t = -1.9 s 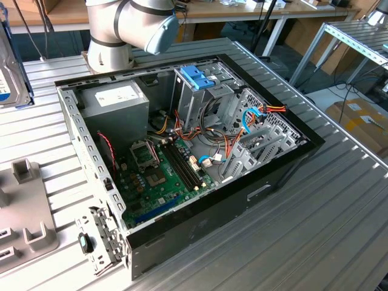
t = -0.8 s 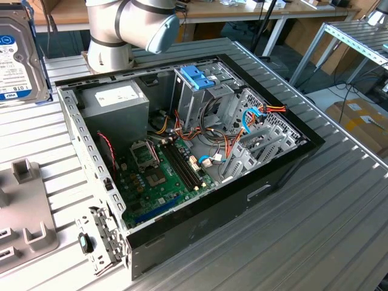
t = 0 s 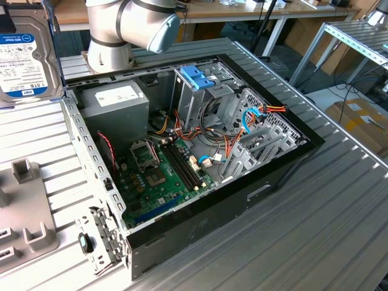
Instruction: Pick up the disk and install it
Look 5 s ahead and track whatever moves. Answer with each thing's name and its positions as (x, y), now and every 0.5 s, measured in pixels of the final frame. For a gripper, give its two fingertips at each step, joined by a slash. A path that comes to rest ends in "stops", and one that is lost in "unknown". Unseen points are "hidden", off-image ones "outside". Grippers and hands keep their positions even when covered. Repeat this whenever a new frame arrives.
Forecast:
hard disk in blue caddy: (12, 56) (21, 55) (30, 54) (40, 53) (52, 52) (63, 50) (71, 49) (80, 48) (82, 48) stops
gripper: (11, 25)/(14, 35) (23, 25)/(25, 34) (30, 24)/(33, 33) (39, 23)/(42, 32) (54, 22)/(58, 31) (65, 21)/(69, 30) (74, 20)/(78, 29) (82, 20)/(87, 28) (83, 19)/(88, 28) stops

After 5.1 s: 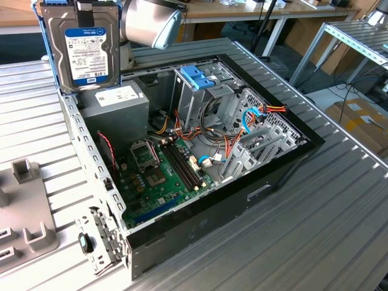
hard disk in blue caddy: (84, 48) (89, 47) (94, 46) (98, 46) (105, 45) (113, 44) (122, 43) (130, 42) (138, 41) (147, 40) (154, 39)
gripper: (86, 19)/(91, 27) (91, 19)/(96, 27) (96, 18)/(101, 26) (101, 17)/(106, 25) (109, 16)/(114, 24) (117, 16)/(122, 23) (126, 15)/(131, 22) (134, 14)/(140, 21) (143, 13)/(149, 20) (151, 13)/(157, 20) (159, 12)/(165, 19)

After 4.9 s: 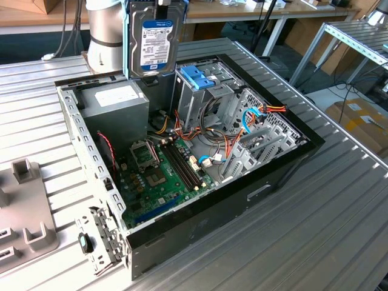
hard disk in blue caddy: (153, 39) (158, 39) (162, 38) (167, 38) (170, 37) (173, 37) (176, 36) (183, 36) (191, 35) (194, 34) (197, 34)
gripper: (158, 12)/(164, 19) (163, 12)/(169, 18) (168, 11)/(174, 18) (171, 11)/(178, 18) (174, 11)/(180, 17) (176, 11)/(182, 17) (179, 10)/(186, 17) (188, 10)/(194, 16) (195, 9)/(201, 15) (203, 8)/(209, 14) (206, 8)/(213, 14)

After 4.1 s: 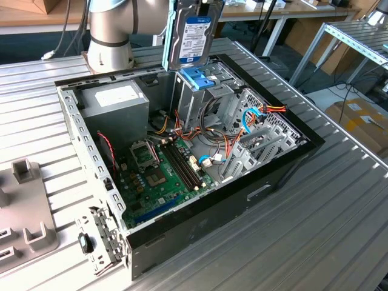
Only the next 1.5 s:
hard disk in blue caddy: (192, 35) (195, 34) (198, 34) (201, 33)
gripper: (196, 9)/(203, 15) (203, 8)/(210, 14) (206, 8)/(213, 14) (207, 8)/(213, 14)

